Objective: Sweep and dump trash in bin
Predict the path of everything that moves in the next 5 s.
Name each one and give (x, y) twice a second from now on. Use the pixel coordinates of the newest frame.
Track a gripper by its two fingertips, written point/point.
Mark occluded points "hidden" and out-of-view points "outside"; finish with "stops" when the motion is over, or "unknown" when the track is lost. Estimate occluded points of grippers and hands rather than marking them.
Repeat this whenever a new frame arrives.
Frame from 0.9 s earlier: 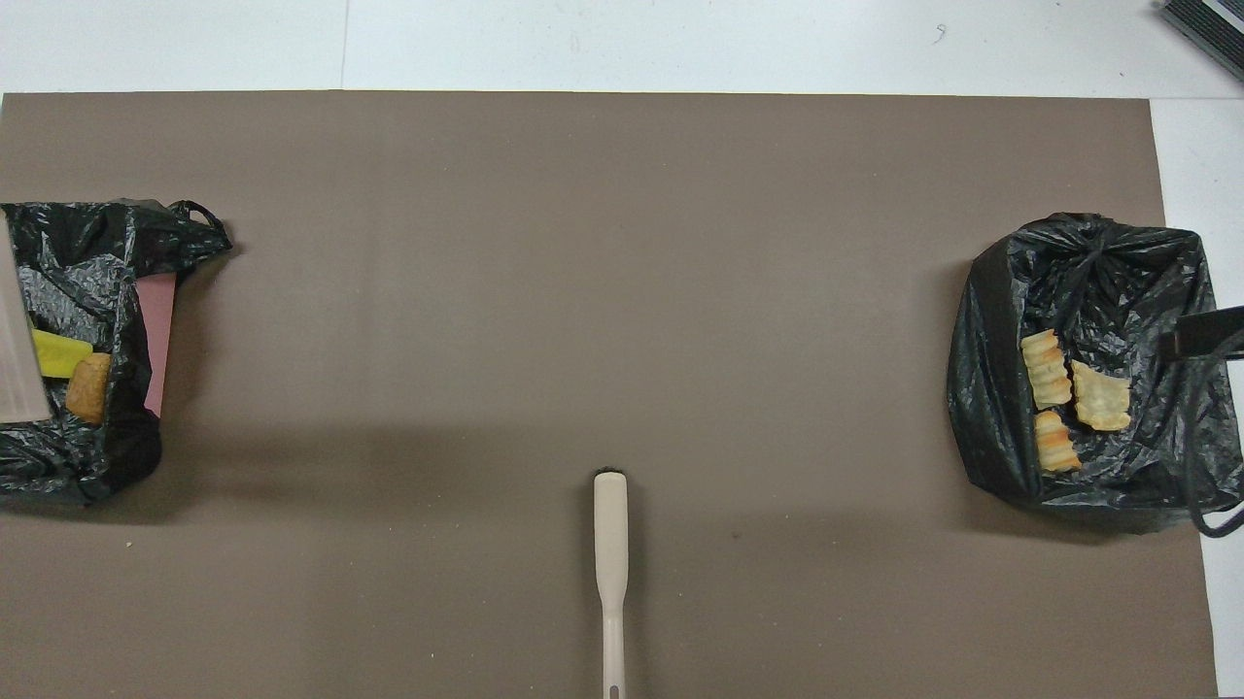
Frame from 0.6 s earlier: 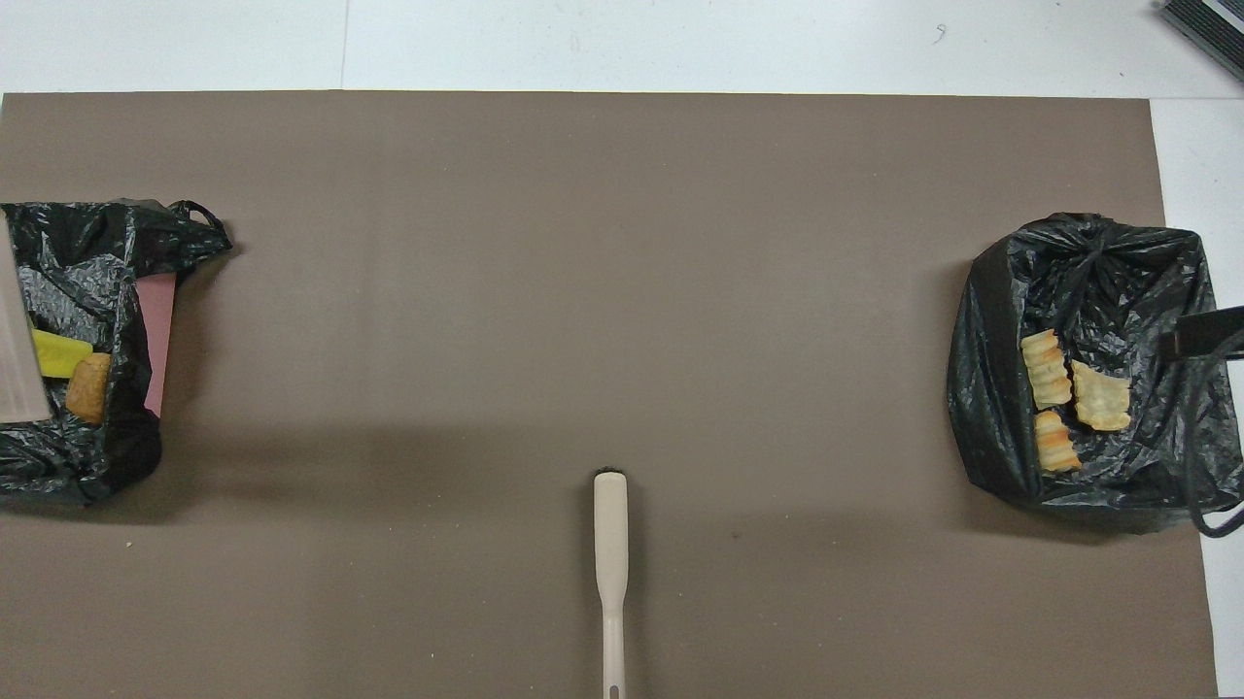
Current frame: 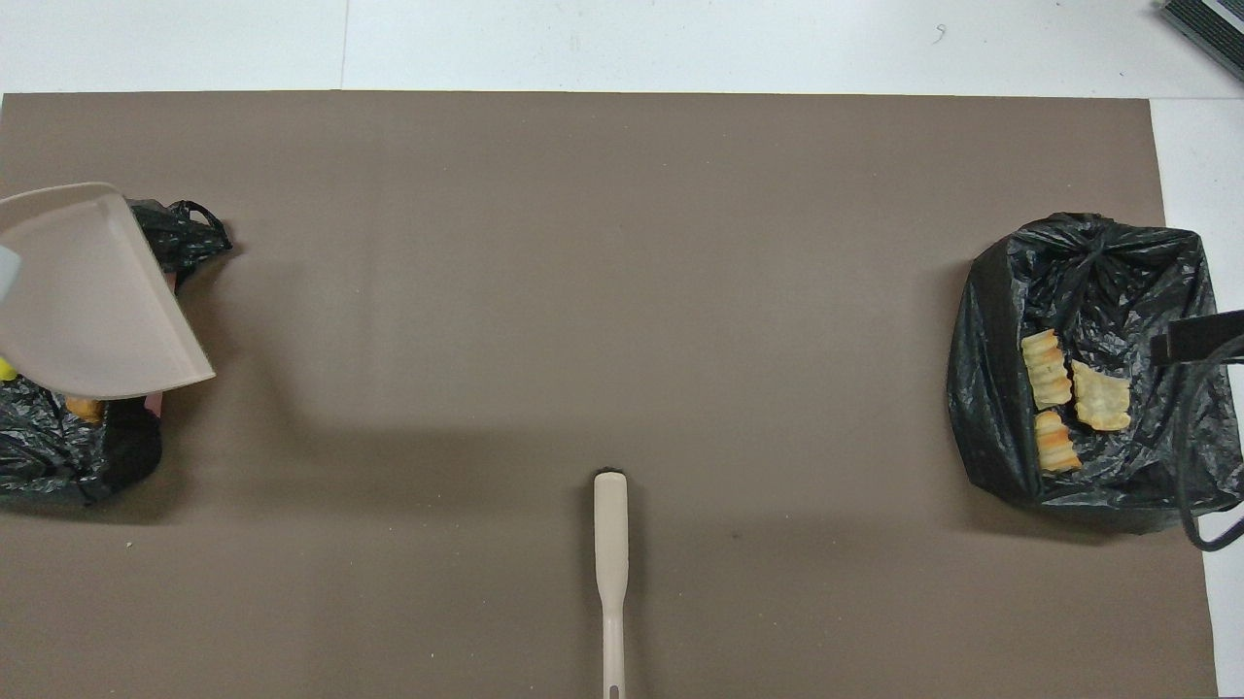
beige dustpan: (82, 295) (238, 270) (430, 257) (476, 250) (525, 253) (585, 282) (599, 289) stops
robot's left gripper: (21, 380)/outside (182, 391)/(152, 375) (387, 397)/(356, 388) (495, 392)/(465, 389) (586, 387)/(561, 387) (611, 390)/(567, 391) (588, 365)/(510, 371) (431, 318)/(338, 322) (264, 315)/(165, 307) (147, 329)/(43, 322) (142, 346)/(35, 338)

